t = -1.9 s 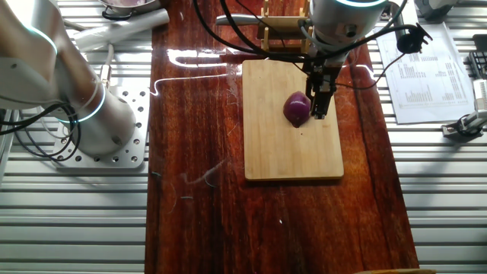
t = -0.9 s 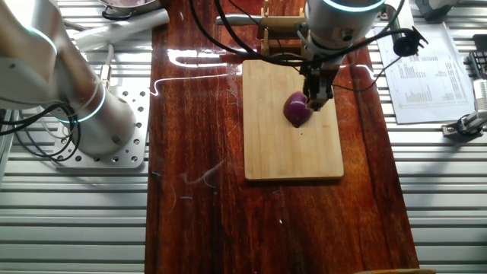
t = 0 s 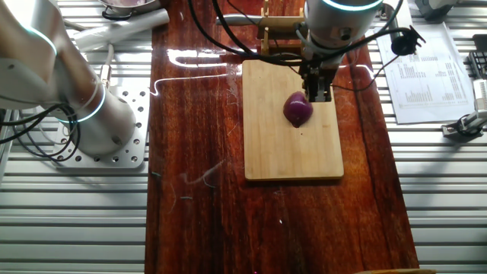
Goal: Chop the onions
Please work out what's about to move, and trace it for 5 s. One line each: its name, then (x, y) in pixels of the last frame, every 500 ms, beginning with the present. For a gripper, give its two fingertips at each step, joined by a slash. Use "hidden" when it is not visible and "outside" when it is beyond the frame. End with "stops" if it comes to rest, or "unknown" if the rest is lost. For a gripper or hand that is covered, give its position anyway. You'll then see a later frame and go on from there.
gripper: (309, 98)/(309, 98) (308, 98)/(308, 98) (310, 81)/(310, 81) (308, 80)/(308, 80) (303, 63)/(303, 63) (300, 50)/(300, 50) (292, 41)/(292, 41) (290, 35)/(290, 35) (284, 28)/(284, 29) (285, 18)/(285, 24) (287, 10)/(286, 22)

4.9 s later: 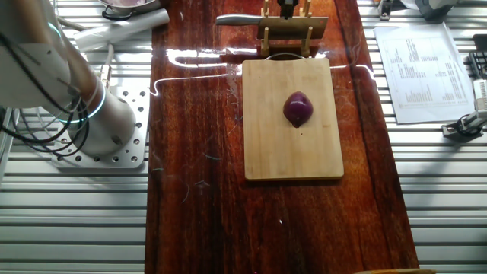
steel cleaver: (277, 26) (277, 26) (277, 26) (277, 26) (277, 26) (277, 26) (277, 26) (277, 26) (279, 20) (282, 14) (285, 7)
gripper: (286, 11)/(285, 22) (284, 11)/(284, 23) (283, 17)/(282, 28) (282, 16)/(283, 28) (281, 20)/(282, 31) (281, 22)/(283, 33) (280, 23)/(281, 34) (282, 27)/(282, 32) (283, 29)/(283, 30) (289, 16)/(289, 16) (291, 11)/(291, 11)

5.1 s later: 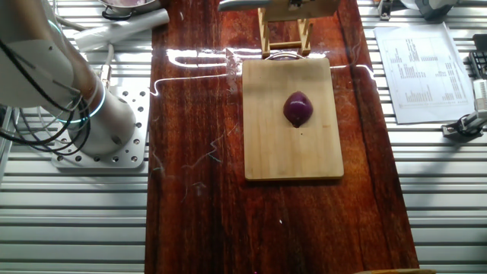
steel cleaver: (285, 6) (283, 6) (278, 33) (282, 33) (286, 65) (287, 70) (288, 85) (295, 89) (292, 92) stops
gripper: (291, 10)/(291, 11) (290, 13)/(290, 14) (284, 35)/(284, 35) (287, 41)/(287, 42) (290, 68)/(290, 68) (292, 83)/(292, 83) (295, 86)/(295, 86) (301, 92)/(301, 92) (296, 95)/(296, 96) stops

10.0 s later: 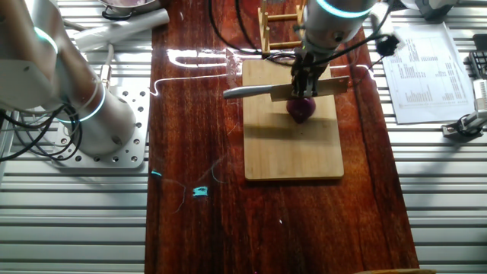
gripper: (296, 96)/(296, 96) (298, 98)/(298, 98) (298, 97)/(298, 97) (303, 96)/(303, 96) (300, 97)/(300, 98) (299, 97)/(299, 98) (299, 98)/(299, 98) (302, 99)/(302, 100) (303, 98)/(303, 99) (302, 99)/(302, 100) (306, 99)/(306, 100)

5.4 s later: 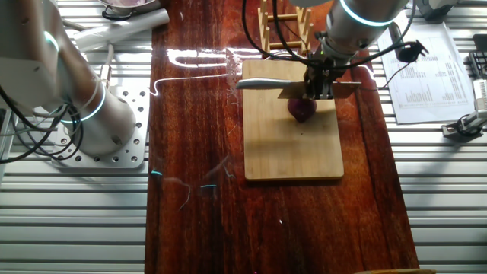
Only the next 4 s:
steel cleaver: (303, 88) (301, 89) (299, 90) (297, 90) (295, 91) (293, 91) stops
gripper: (306, 98)/(306, 98) (304, 98)/(304, 99) (302, 99)/(302, 99) (300, 99)/(300, 100) (298, 99)/(298, 99) stops

